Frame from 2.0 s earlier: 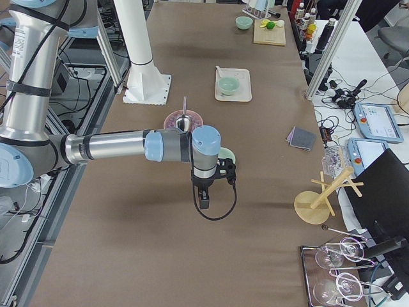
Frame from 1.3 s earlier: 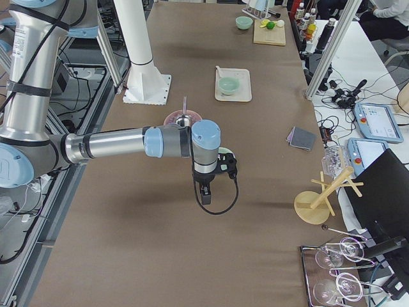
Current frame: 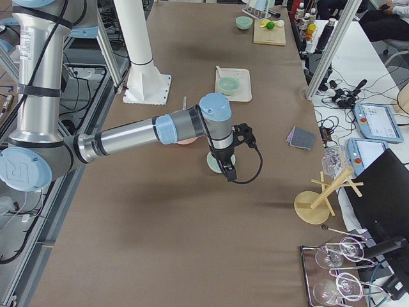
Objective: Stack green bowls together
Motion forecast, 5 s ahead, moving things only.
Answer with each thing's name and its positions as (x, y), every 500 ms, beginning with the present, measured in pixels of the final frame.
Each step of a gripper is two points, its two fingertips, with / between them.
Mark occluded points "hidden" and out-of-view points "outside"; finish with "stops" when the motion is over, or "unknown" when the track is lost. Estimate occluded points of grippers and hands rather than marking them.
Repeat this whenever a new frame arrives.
green bowl: (244, 22) (244, 22) (244, 22) (244, 22) (244, 22) (244, 22) (244, 22) (246, 22) (248, 22) (251, 21) (247, 33)
robot's left gripper: outside outside outside/(248, 4) (247, 3)/(245, 9) (245, 9)/(243, 14) (244, 12)/(242, 17) (243, 15)/(242, 18) (243, 16)/(242, 17) (244, 17)/(243, 17) (250, 15)/(250, 15) (253, 17)/(253, 17)
robot's right gripper: (224, 159)/(234, 178) (230, 152)/(237, 171) (234, 141)/(240, 159) (237, 140)/(242, 157) stops

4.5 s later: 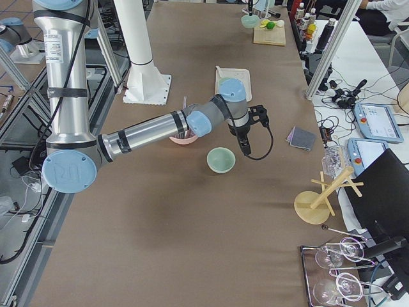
green bowl: (251, 21) (247, 33) (244, 44) (240, 55) (236, 65) (231, 74) (228, 80) (228, 82) stops
robot's left gripper: (250, 14)/(250, 15) (253, 17)/(253, 18) (244, 33)/(245, 33) (235, 50)/(235, 50) (227, 63)/(228, 63) (226, 70)/(226, 70) (225, 72)/(225, 72) (225, 72)/(225, 73) stops
robot's right gripper: (240, 137)/(246, 154) (239, 139)/(245, 156) (238, 141)/(243, 158) (237, 142)/(243, 159) stops

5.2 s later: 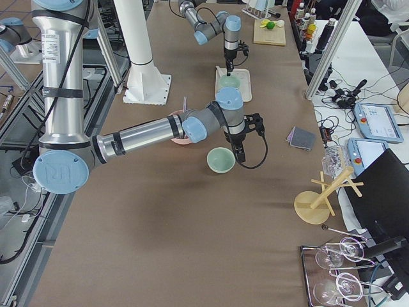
green bowl: (221, 160) (221, 160) (221, 160) (221, 160) (221, 160) (221, 160) (221, 160) (221, 160) (221, 160) (225, 151) (230, 138)
robot's left gripper: (226, 75)/(227, 75) (227, 72)/(228, 76) (229, 52)/(230, 58) (240, 20)/(238, 28) (236, 6)/(233, 13) (231, 4)/(229, 11) stops
robot's right gripper: (236, 144)/(241, 161) (236, 144)/(241, 161) (236, 144)/(240, 161) (231, 148)/(234, 165) (229, 161)/(230, 178) (226, 166)/(227, 180) (221, 168)/(222, 180) (219, 169)/(219, 175) (220, 168)/(220, 174) (220, 169)/(220, 170) (231, 148)/(231, 149)

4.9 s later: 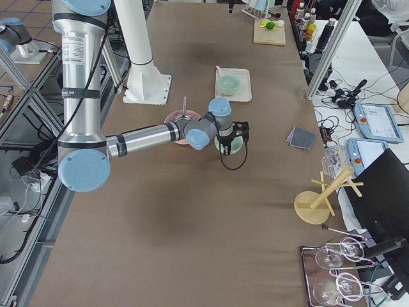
green bowl: (229, 142) (236, 116) (243, 90) (238, 83) (233, 75) (230, 74) (229, 78) stops
robot's left gripper: (231, 6)/(229, 12) (229, 3)/(228, 9) outside outside stops
robot's right gripper: (228, 153)/(228, 154) (242, 118)/(242, 119) (240, 92)/(240, 93) (232, 76)/(232, 77) (227, 76)/(226, 77) (226, 80)/(226, 80) (225, 82)/(225, 83) stops

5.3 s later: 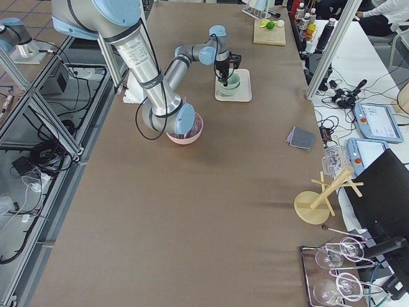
robot's right gripper: (225, 85)/(225, 86) (226, 85)/(226, 86) (227, 86)/(227, 86) (228, 80)/(226, 88) (235, 78)/(234, 89) (241, 99)/(244, 112) (233, 131)/(238, 146) (213, 174)/(218, 193) (190, 192)/(192, 214) stops

